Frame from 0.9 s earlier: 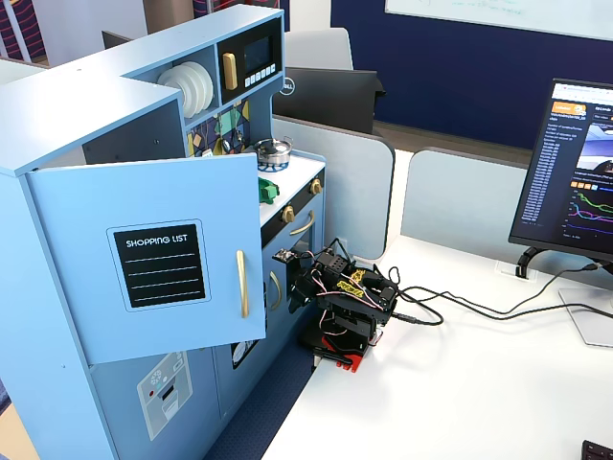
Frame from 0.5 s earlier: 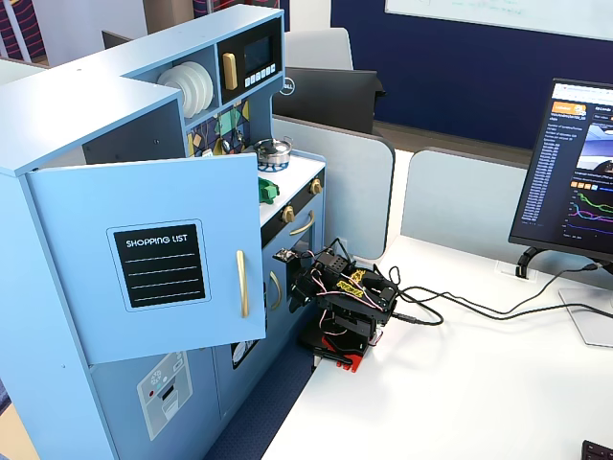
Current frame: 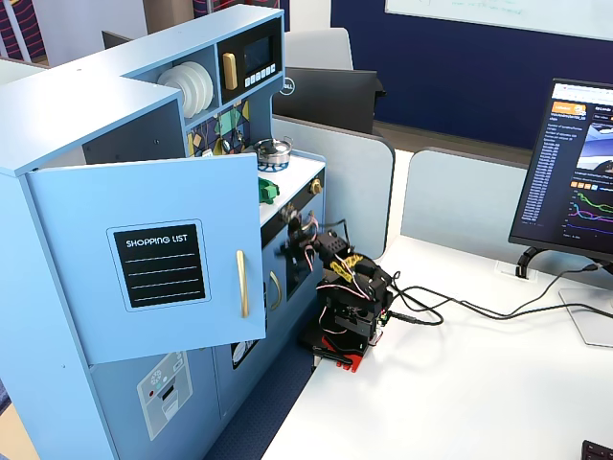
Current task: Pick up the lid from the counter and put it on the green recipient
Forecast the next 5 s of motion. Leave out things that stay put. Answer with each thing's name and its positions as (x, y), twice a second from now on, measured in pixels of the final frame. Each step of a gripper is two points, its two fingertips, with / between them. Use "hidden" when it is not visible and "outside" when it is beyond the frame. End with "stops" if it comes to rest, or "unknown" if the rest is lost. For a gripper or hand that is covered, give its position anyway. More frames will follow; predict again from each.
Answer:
green plastic lid: (259, 190) (259, 190) (259, 190) (259, 190) (259, 190) (259, 190) (257, 189) (248, 184) (228, 172) (212, 163) hidden
black robot gripper: (275, 254)/(278, 251) (264, 200)/(267, 196) (258, 198)/(262, 193) (252, 197)/(259, 191) (245, 198)/(256, 188) (240, 197)/(252, 187) (240, 196)/(248, 189) (237, 190)/(242, 185) (229, 178)/(234, 173) (222, 171)/(227, 166) (217, 180)/(222, 175)

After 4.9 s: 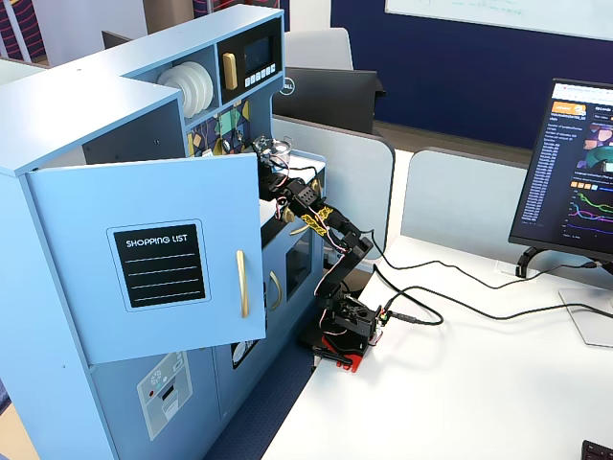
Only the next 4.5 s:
black robot gripper: (218, 179)/(223, 174) (214, 182)/(218, 177) (210, 184)/(216, 178) (209, 184)/(219, 175) (215, 180)/(229, 170) (241, 195)/(253, 179) (263, 241)/(271, 233) (274, 269)/(279, 264) (282, 290)/(286, 287) (290, 311)/(293, 310)

